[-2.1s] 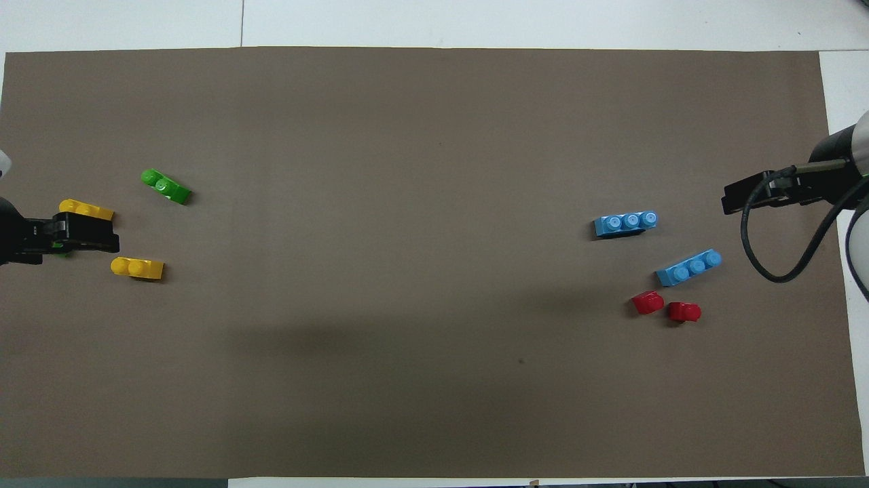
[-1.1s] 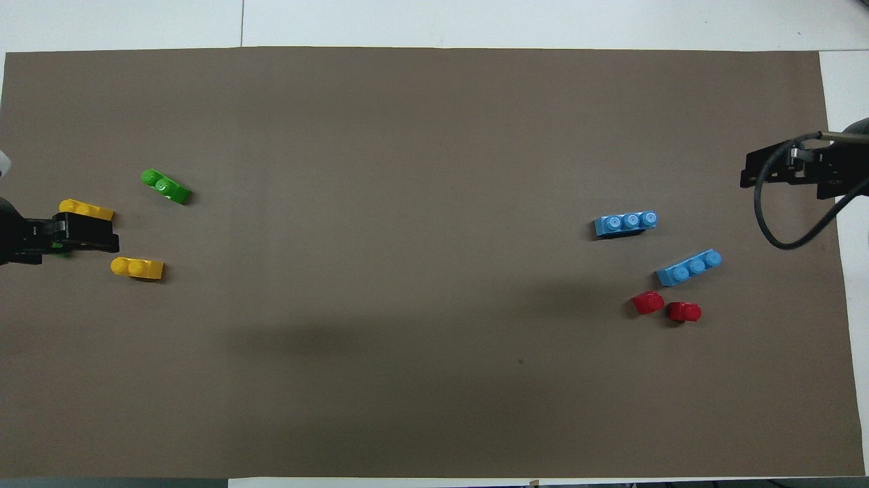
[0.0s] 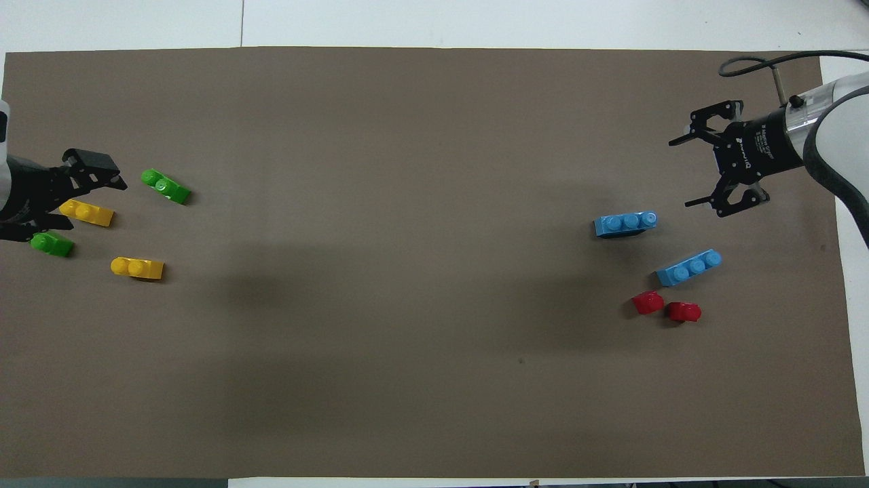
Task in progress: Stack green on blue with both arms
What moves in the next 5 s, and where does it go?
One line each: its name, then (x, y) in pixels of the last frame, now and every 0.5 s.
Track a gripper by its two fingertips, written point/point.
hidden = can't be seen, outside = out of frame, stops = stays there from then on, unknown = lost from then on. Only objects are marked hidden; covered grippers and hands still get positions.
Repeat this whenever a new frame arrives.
green toy brick: (166, 186) (166, 186) (166, 186) (166, 186) (166, 186) (166, 185) (165, 183) (159, 180) (164, 188) (287, 213) (362, 250)
blue toy brick: (626, 224) (626, 224) (626, 224) (626, 224) (626, 223) (623, 213) (573, 184) (451, 201) (403, 238) (399, 257) (401, 263)
robot's left gripper: (116, 183)/(65, 221) (138, 159)/(105, 202) (144, 149)/(117, 192) (152, 146)/(127, 188) (161, 153)/(138, 195) (163, 157)/(142, 195) (160, 167)/(152, 182) (151, 162)/(142, 178) (153, 173)/(144, 192) (272, 196)/(269, 217) (357, 241)/(357, 260)
robot's right gripper: (688, 201)/(673, 146) (669, 216)/(655, 167) (656, 230)/(643, 182) (651, 241)/(640, 194) (645, 238)/(637, 204) (645, 218)/(641, 201) (598, 183)/(592, 163) (460, 210)/(457, 189) (420, 246)/(419, 227) (416, 264)/(415, 246) (415, 271)/(414, 253)

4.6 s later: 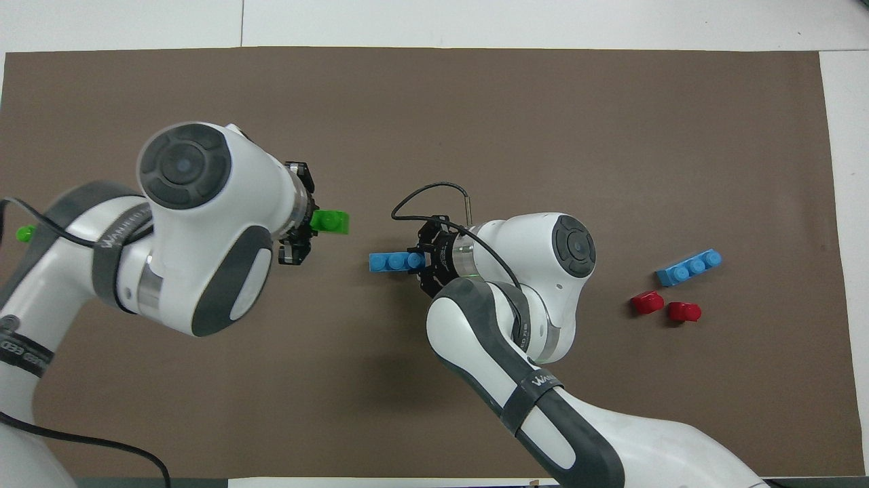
green toy brick: (320, 220) (373, 258) (384, 265) (391, 267) (393, 267) stops
robot's left gripper: (306, 206)/(305, 227) (361, 248)/(362, 267) (373, 254)/(374, 273) (378, 256)/(379, 274) (382, 257)/(383, 275) (384, 255)/(384, 273) (382, 247)/(380, 277) (345, 222)/(341, 275) (255, 179)/(241, 236) (166, 167)/(118, 208) (122, 196)/(51, 206)
robot's right gripper: (413, 269)/(412, 251) (418, 272)/(417, 254) (422, 274)/(422, 257) (424, 274)/(423, 257) (423, 274)/(423, 257) (422, 275)/(422, 257) (423, 278)/(423, 253) (460, 261)/(463, 212) (597, 231)/(576, 181) (749, 229)/(689, 207) (784, 227)/(712, 227)

